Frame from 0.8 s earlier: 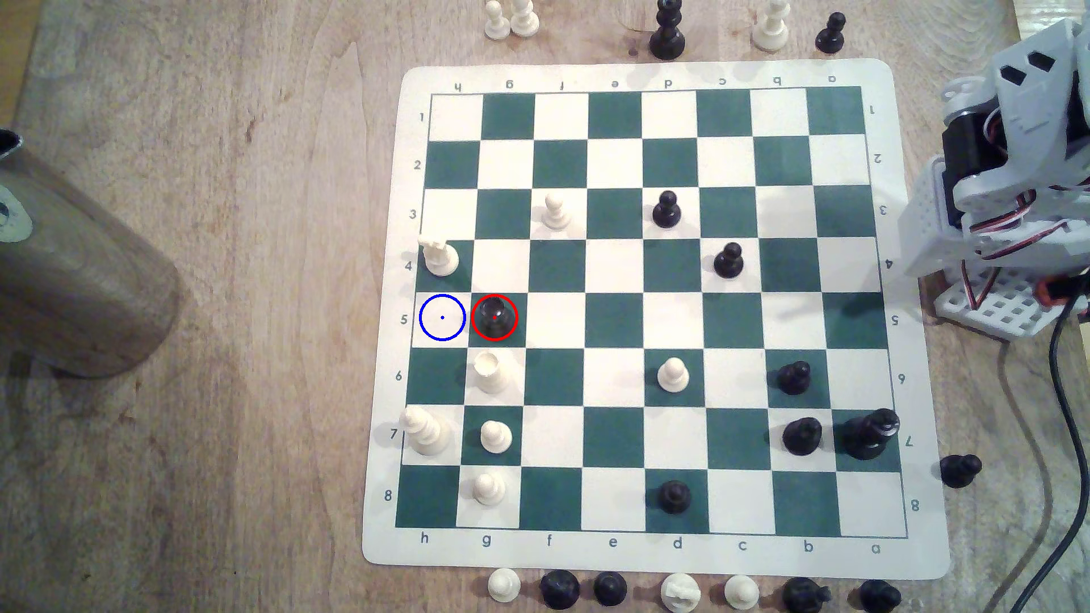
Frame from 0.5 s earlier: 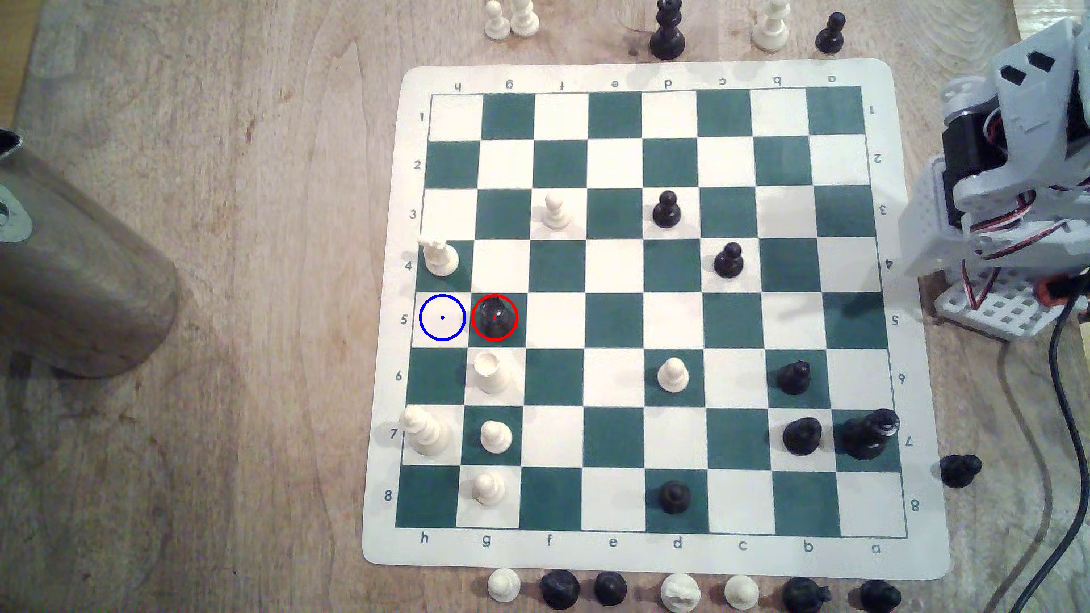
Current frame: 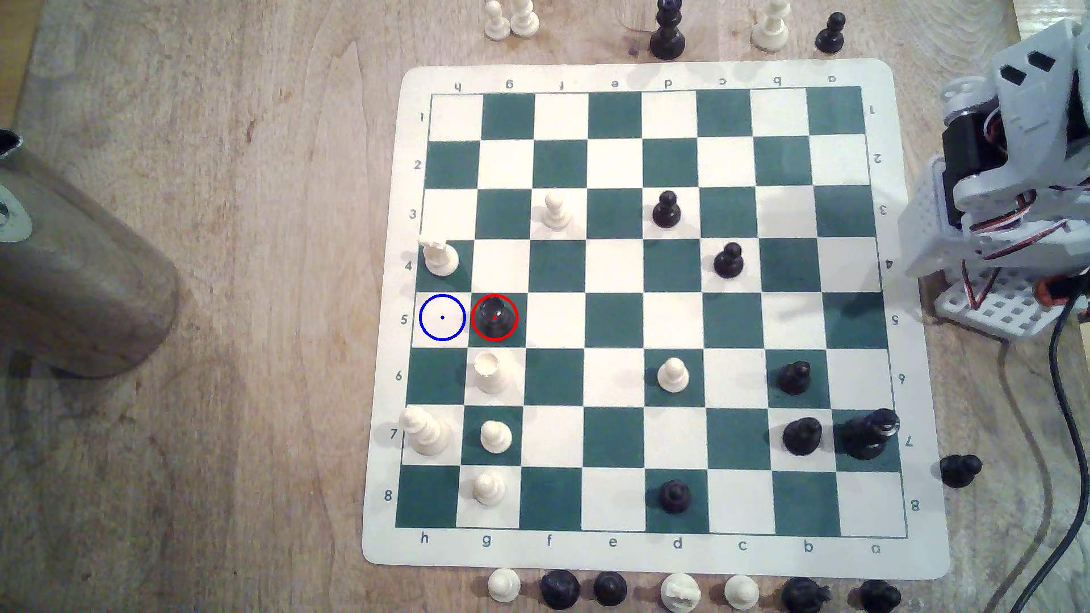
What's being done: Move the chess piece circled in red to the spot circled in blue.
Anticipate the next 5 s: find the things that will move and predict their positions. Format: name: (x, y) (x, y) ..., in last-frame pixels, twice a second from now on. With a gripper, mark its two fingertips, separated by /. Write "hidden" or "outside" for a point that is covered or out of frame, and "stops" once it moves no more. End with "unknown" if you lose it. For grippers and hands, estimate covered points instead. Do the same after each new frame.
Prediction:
gripper: outside outside (659, 220)/(659, 218) (601, 248)/(601, 246) (553, 283)/(550, 262) (546, 326)/(544, 308) (537, 345)/(535, 328) (492, 342)/(490, 325) (484, 332)/(484, 314) (483, 332)/(482, 299) (476, 326)/(475, 295)

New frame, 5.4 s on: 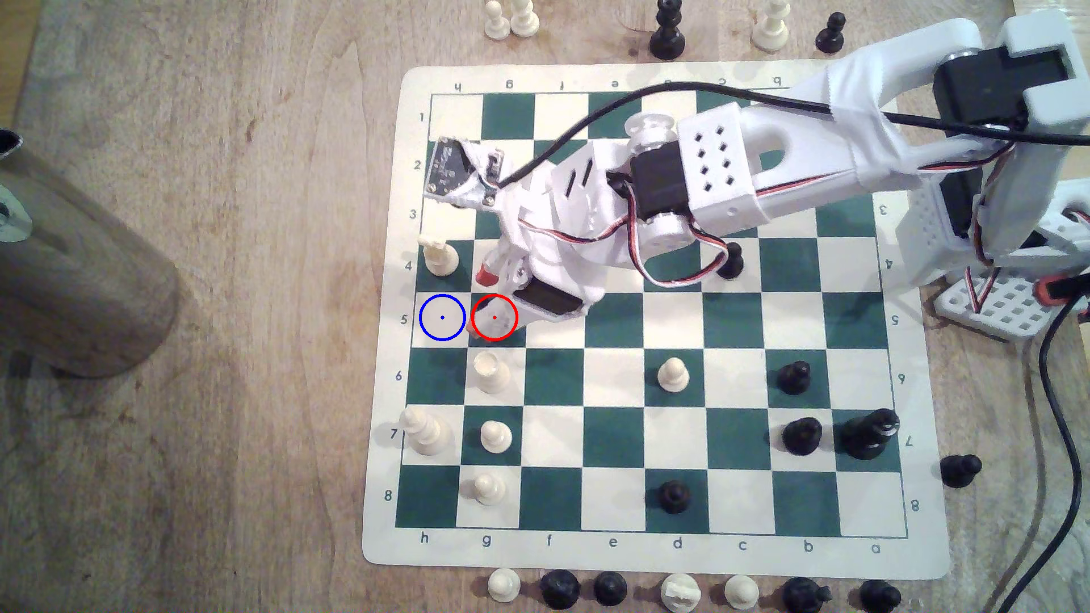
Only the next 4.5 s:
black chess piece: (494, 317) (494, 317) (494, 317) (494, 315) (495, 310) (476, 308) (444, 310) stops
gripper: (470, 316)/(470, 286) (474, 322)/(473, 289) (477, 325)/(477, 297) (479, 326)/(479, 304) (486, 328)/(486, 314) (480, 315)/(479, 300) (430, 317)/(429, 303) (432, 316)/(431, 302) (425, 318)/(425, 304) (432, 326)/(430, 301)

